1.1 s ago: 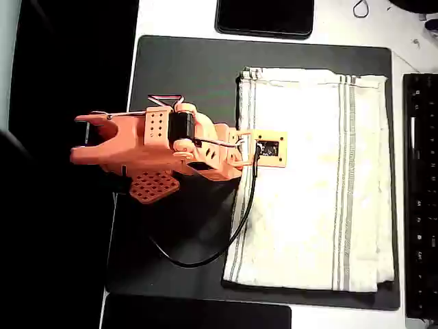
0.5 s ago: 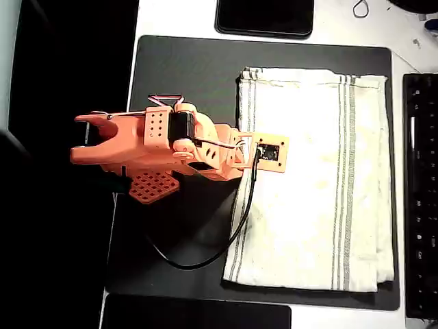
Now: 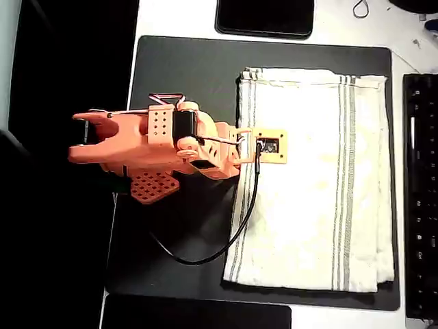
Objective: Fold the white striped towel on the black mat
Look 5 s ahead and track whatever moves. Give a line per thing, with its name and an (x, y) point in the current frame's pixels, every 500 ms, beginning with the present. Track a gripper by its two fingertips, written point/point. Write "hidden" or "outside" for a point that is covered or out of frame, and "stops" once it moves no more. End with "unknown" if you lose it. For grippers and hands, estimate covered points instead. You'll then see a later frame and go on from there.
white striped towel: (311, 180) (311, 180) (311, 180) (311, 180) (311, 180) (311, 180) (311, 180) (311, 181) (312, 187) (312, 198) (313, 212)
orange robot gripper: (223, 154)/(223, 159) (227, 137)/(227, 143) (245, 116)/(245, 122) (259, 96)/(260, 105) (275, 75)/(274, 90) (291, 68)/(289, 89) (298, 70)/(295, 90) (299, 73)/(298, 82) (305, 90)/(304, 95) (313, 117)/(312, 122) (318, 154)/(318, 159)

